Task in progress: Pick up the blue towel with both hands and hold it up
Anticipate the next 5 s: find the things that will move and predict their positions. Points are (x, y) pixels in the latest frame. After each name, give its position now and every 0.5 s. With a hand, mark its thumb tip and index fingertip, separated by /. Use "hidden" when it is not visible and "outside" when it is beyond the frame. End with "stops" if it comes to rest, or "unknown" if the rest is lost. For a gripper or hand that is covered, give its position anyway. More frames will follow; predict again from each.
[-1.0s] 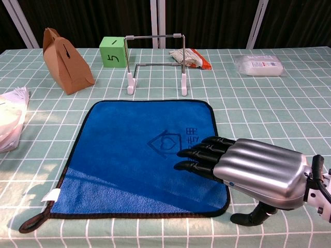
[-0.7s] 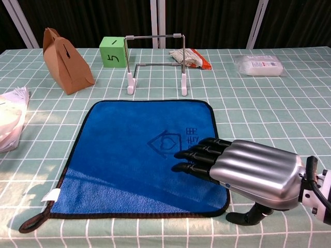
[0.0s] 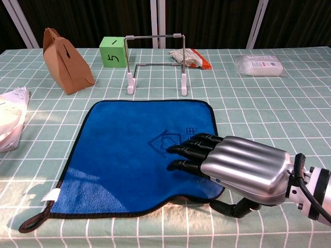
blue towel: (144, 156) (142, 155) (142, 155) (139, 153) (129, 133) (129, 106) (127, 99) (126, 94) (127, 96) (132, 95) (141, 90)
left robot hand: outside outside outside outside (17, 164)/(36, 96) (55, 148)/(71, 117) (63, 127)/(66, 111) (81, 134)/(67, 109) (77, 127)/(70, 103) (73, 123)/(70, 98) (79, 96)/(79, 71)
right robot hand: (210, 204)/(167, 168) (206, 187)/(169, 160) (205, 186)/(182, 172) (189, 164)/(185, 163) (153, 94)/(146, 87) (134, 53)/(128, 43) (132, 45)/(126, 35) (130, 38)/(124, 28) (131, 41)/(125, 32) (144, 38)/(139, 29) (182, 47)/(177, 35)

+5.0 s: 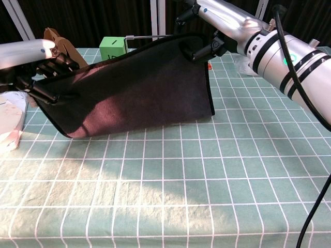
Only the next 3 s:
blue towel: (141, 90) (148, 84) (152, 54) (149, 36) (148, 34) (150, 34) (155, 65)
left robot hand: (79, 96)/(79, 71) (103, 61)/(105, 47) (106, 20)/(109, 8) outside outside outside outside
right robot hand: (182, 47)/(177, 35) (205, 45)/(200, 36) outside outside outside outside outside

